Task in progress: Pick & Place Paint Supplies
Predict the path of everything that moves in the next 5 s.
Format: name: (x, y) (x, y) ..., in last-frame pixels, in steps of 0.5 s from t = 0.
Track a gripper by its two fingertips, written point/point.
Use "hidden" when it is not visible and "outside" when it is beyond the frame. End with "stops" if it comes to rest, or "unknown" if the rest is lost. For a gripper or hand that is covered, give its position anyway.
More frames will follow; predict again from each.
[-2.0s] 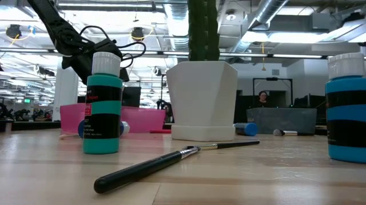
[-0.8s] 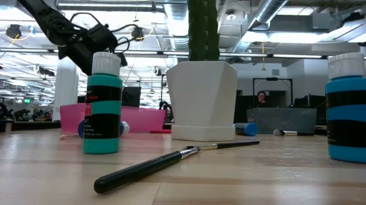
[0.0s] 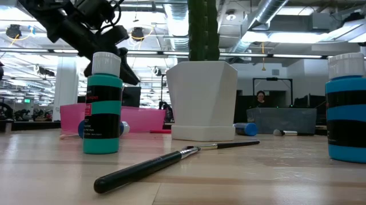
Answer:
robot's left gripper: (139, 82)/(138, 83) (156, 80)/(155, 83) (157, 112)/(155, 114) (164, 109)/(162, 111) (168, 115)/(163, 119) (174, 124)/(171, 128) (169, 124)/(167, 128) (170, 124)/(168, 127) (169, 125)/(167, 128) (170, 124)/(166, 128) (168, 127)/(164, 130)

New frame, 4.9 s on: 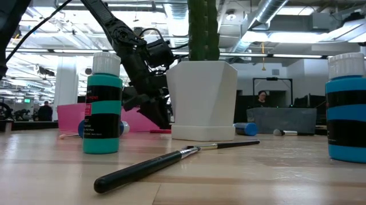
red-handled brush: (162, 132) (163, 132) (163, 132) (163, 132) (163, 132) (162, 132) (162, 130) (162, 120) (159, 100) hidden hidden
pink plastic bin: (110, 119) (110, 119) (110, 119) (109, 119) (110, 119) (112, 119) (115, 119) (120, 119) stops
robot's left gripper: (169, 124)/(165, 127) (171, 129)/(167, 132) (172, 122)/(168, 124) (169, 132)/(166, 134) (165, 135)/(162, 135) (162, 136)/(161, 136) (166, 134)/(166, 134) (170, 116)/(170, 116) (165, 94)/(165, 94) (145, 105)/(145, 105) (143, 110)/(143, 110)

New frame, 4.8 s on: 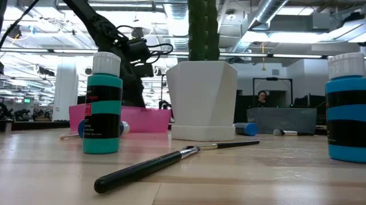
robot's left gripper: (145, 110)/(145, 110) (143, 110)/(143, 110) (142, 107)/(142, 107) (140, 113)/(140, 113) (137, 115)/(137, 115) (140, 114)/(140, 114) (149, 86)/(149, 86) (144, 63)/(144, 63) (114, 4)/(114, 4) outside outside

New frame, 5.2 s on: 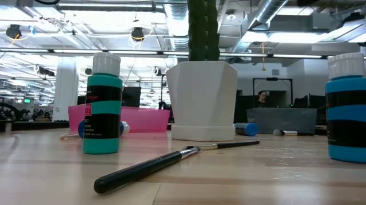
blue paint bottle with white cap: (349, 109) (349, 109) (349, 109) (347, 109) (348, 109) (349, 109) (349, 109) (349, 109) (347, 110) (353, 92) (361, 67)
robot's right gripper: (299, 3)/(300, 9) outside/(290, 5) outside/(333, 55) (357, 47)/(326, 67) outside/(339, 64) (350, 20)/(317, 45) (343, 63)/(315, 73) (364, 75)/(332, 84) (352, 77)/(333, 83) (348, 77)/(335, 81) outside

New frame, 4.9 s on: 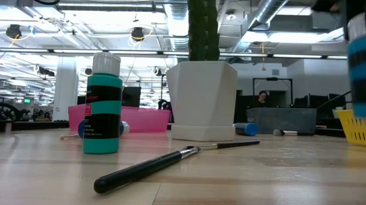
robot's right gripper: outside/(361, 43) outside outside outside outside outside outside outside (342, 25)/(335, 36) (319, 12)/(316, 20) (300, 43)/(303, 40)

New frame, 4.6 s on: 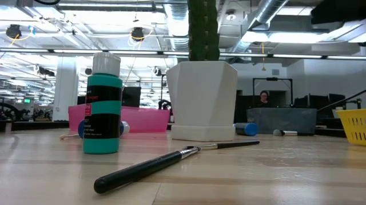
black brush with fluffy head: (293, 133) (293, 133) (293, 133) (293, 133) (293, 133) (294, 133) (294, 133) (295, 133) (297, 128) (298, 123) (285, 121)
robot's right gripper: (314, 16)/(313, 23) (300, 49)/(300, 45) (281, 67)/(278, 65) (278, 98)/(274, 96) (282, 113)/(278, 112) (283, 126)/(279, 125) (277, 126)/(274, 125) (284, 135)/(280, 133) (284, 134)/(284, 134) (285, 126)/(285, 126) (265, 108)/(265, 108)

